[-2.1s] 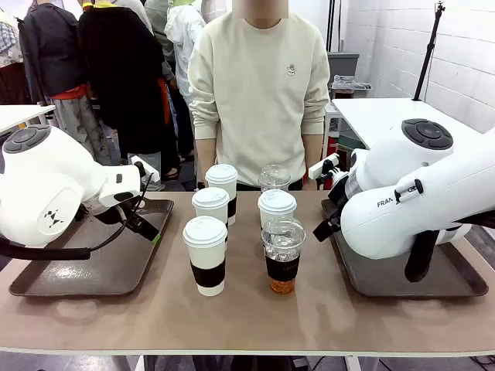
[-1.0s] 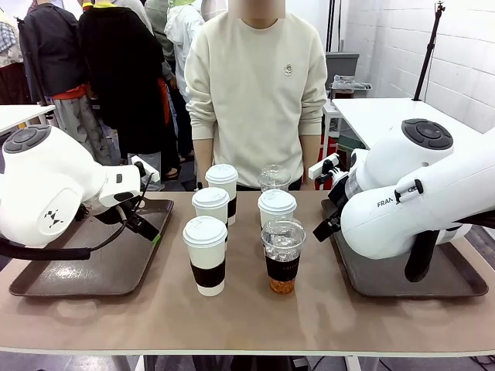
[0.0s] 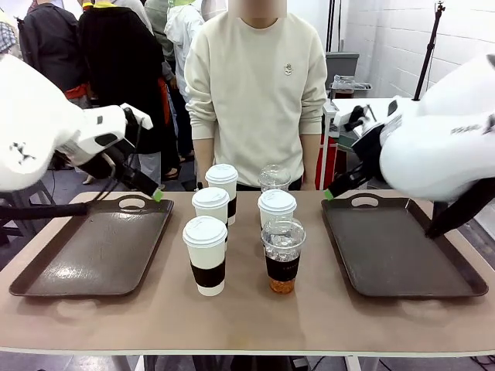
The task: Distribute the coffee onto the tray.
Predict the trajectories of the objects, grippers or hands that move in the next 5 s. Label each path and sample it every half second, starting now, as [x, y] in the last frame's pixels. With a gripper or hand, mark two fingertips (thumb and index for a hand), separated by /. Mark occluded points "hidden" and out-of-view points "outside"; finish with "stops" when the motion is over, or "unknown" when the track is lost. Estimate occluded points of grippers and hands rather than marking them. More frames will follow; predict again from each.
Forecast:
white lidded paper cup: [276, 221] [276, 221] [276, 221] [276, 221] [276, 221] [276, 221] [276, 221] [276, 221] [269, 189] [260, 149] [242, 124]
left gripper: [160, 198]/[162, 195] [145, 179]/[146, 175] [134, 175]/[135, 172] [123, 168]/[125, 164] stops
right gripper: [326, 196]/[324, 192] [340, 167]/[338, 163] [345, 165]/[343, 162] [349, 175]/[347, 171] [350, 173]/[348, 169] [351, 177]/[349, 172] [357, 190]/[356, 173] [362, 204]/[364, 173] [365, 206]/[366, 173] stops
hand on the left: [210, 197]/[204, 206] [210, 197]/[204, 206] [210, 197]/[204, 206] [210, 197]/[204, 206] [210, 197]/[203, 206] [209, 196]/[203, 205] [209, 195]/[203, 204] [209, 194]/[203, 203] [218, 161]/[211, 171] [230, 120]/[220, 132] [224, 92]/[224, 110]
hand on the right: [302, 194]/[307, 203] [302, 194]/[307, 203] [302, 194]/[308, 203] [302, 194]/[307, 203] [304, 189]/[309, 198] [293, 140]/[309, 151] [278, 163]/[300, 171] [263, 186]/[290, 192] [259, 156]/[279, 167] [259, 112]/[268, 130] [244, 86]/[244, 107]

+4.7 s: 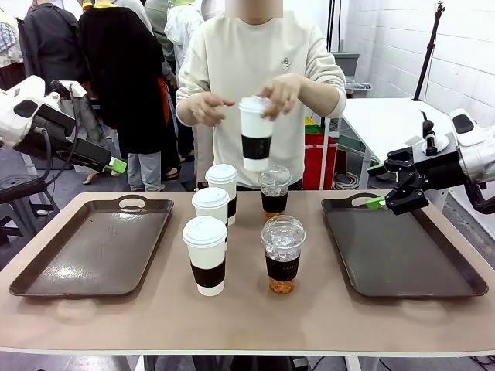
white lidded paper cup: [256, 133] [233, 119] [216, 110] [186, 110] [140, 135] [108, 169] [95, 190] [94, 194] stops
right gripper: [367, 205]/[367, 172] [367, 205]/[368, 172] [360, 212]/[358, 180] [348, 219]/[347, 188] [341, 215]/[341, 185] [340, 209]/[340, 181] [341, 203]/[340, 176] [337, 192]/[336, 168] [321, 182]/[321, 163] [314, 182]/[313, 165] [312, 184]/[311, 168]
hand on the left: [234, 104]/[224, 117] [217, 84]/[224, 106] [203, 74]/[213, 98] [170, 75]/[177, 98] [128, 99]/[119, 114] [102, 138]/[85, 145] [96, 168]/[75, 166] [108, 183]/[81, 167] [144, 177]/[128, 165] [194, 170]/[183, 174] [217, 179]/[209, 189]
hand on the right: [258, 95]/[263, 115] [234, 80]/[232, 101] [244, 76]/[248, 89] [275, 115]/[282, 126] [298, 170]/[305, 179] [306, 190]/[313, 197] [308, 190]/[313, 198] [309, 190]/[314, 198] [310, 190]/[316, 198] [316, 190]/[322, 199] [320, 191]/[326, 199]

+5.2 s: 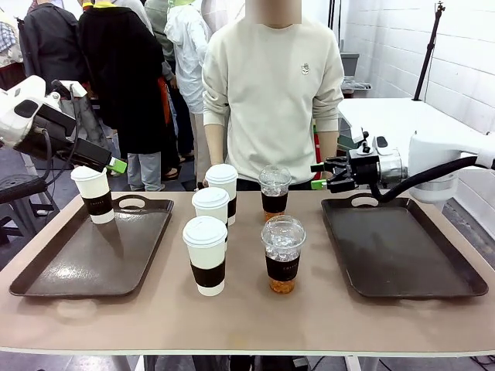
white lidded paper cup: [213, 220] [213, 220] [213, 220] [213, 220] [213, 220] [213, 220] [210, 216] [194, 197] [178, 178] [162, 164] [142, 174]
right gripper: [312, 185]/[311, 169] [311, 185]/[310, 169] [304, 185]/[304, 169] [295, 192]/[295, 177] [293, 196]/[292, 182] [289, 197]/[288, 183] [284, 200]/[283, 185] [280, 201]/[279, 186] [276, 202]/[275, 188] [273, 203]/[272, 189] [271, 203]/[271, 190]
hand on the left: [220, 185]/[210, 194] [217, 188]/[210, 197] [214, 188]/[207, 197] [212, 165]/[208, 182] [216, 148]/[192, 168] [231, 185]/[203, 197] [225, 187]/[205, 199] [210, 170]/[187, 176] [195, 152]/[169, 153] [179, 140]/[151, 137] [159, 150]/[134, 151]
hand on the right: [320, 191]/[326, 199] [318, 191]/[323, 199] [309, 191]/[315, 199] [302, 190]/[308, 199] [302, 189]/[307, 198] [303, 189]/[308, 198] [304, 189]/[310, 198] stops

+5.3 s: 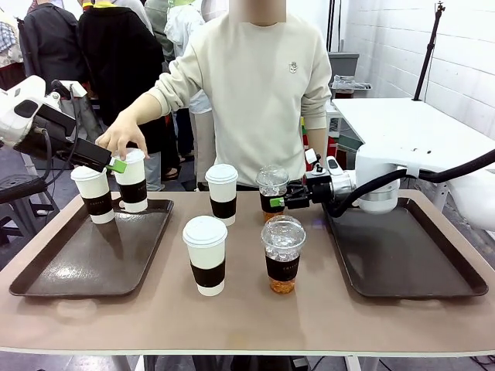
white lidded paper cup: [131, 179] [131, 185] [131, 191] stops
clear iced coffee cup: [272, 193] [297, 188] [322, 183] [346, 178] [362, 178] [371, 184] [376, 189] stops
right gripper: [271, 202]/[271, 191] [294, 197]/[293, 186] [318, 192]/[316, 181] [341, 187]/[338, 176] [357, 186]/[353, 176] [365, 192]/[361, 182] [370, 196]/[366, 185] [369, 195]/[365, 184] [368, 195]/[365, 184] [370, 197]/[367, 184] [374, 199]/[370, 186]
hand on the left: [147, 157]/[123, 159] [156, 155]/[127, 156] [165, 152]/[131, 153] [207, 147]/[186, 151] [238, 165]/[231, 174] [242, 180]/[236, 187] [244, 182]/[239, 187] [230, 181]/[223, 191] [233, 164]/[223, 170] [222, 143]/[213, 152] [204, 143]/[197, 153]
hand on the right: [308, 190]/[313, 199] [308, 190]/[313, 199] [307, 190]/[313, 199] [309, 191]/[315, 199] [315, 191]/[321, 199] [318, 191]/[323, 200] [316, 192]/[321, 201] [316, 191]/[322, 199] [308, 190]/[314, 199] [303, 190]/[309, 199] [302, 190]/[308, 199]

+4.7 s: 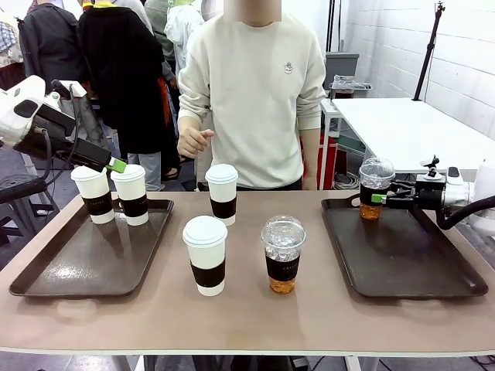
white lidded paper cup: [207, 254] [207, 254] [207, 254] [207, 254] [205, 230] [204, 199] [189, 166] [134, 151] [93, 150] [67, 202] [61, 219]
right gripper: [372, 198]/[368, 184] [376, 200]/[372, 188] [377, 199]/[372, 187] [378, 199]/[373, 187] [379, 191]/[373, 179] [380, 181]/[374, 168] [379, 169]/[374, 158] [377, 173]/[373, 164] [367, 178]/[362, 167] [361, 176]/[353, 158] [341, 177]/[332, 157]
hand on the left: [213, 134]/[207, 145] [198, 150]/[190, 158] [213, 183]/[194, 192] [228, 216]/[197, 225] [226, 198]/[199, 207] [218, 167]/[201, 177] [202, 135]/[186, 142] [151, 128]/[118, 124] [108, 128]/[75, 115] [84, 181]/[45, 175] [80, 199]/[37, 193]

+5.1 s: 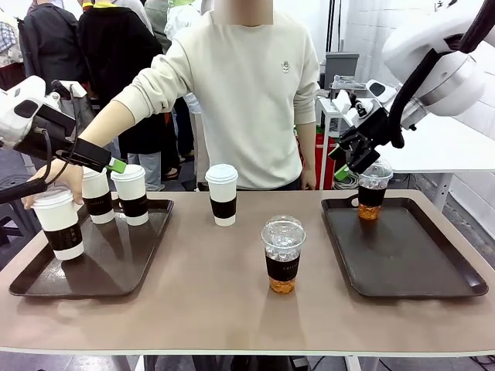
right gripper: [336, 177]/[328, 157] [335, 179]/[328, 158] [333, 181]/[327, 159] [328, 197]/[322, 175] [323, 213]/[316, 192] [323, 230]/[313, 209] [323, 233]/[312, 212] [323, 234]/[314, 213] [320, 240]/[313, 219] [312, 253]/[307, 229] [310, 261]/[304, 236]
hand on the left: [80, 202]/[36, 196] [79, 196]/[36, 190] [78, 189]/[37, 184] [168, 164]/[146, 167] [258, 140]/[255, 150] [222, 185]/[213, 196] [218, 187]/[211, 196] [227, 175]/[218, 183] [235, 158]/[226, 163] [232, 155]/[215, 165] [234, 158]/[202, 172]
hand on the right: [302, 188]/[308, 192] [302, 188]/[308, 193] [302, 189]/[308, 193] [309, 190]/[315, 196] [316, 191]/[322, 199] [316, 193]/[321, 202] [315, 193]/[320, 202] [312, 192]/[317, 201] [306, 192]/[311, 200] stops

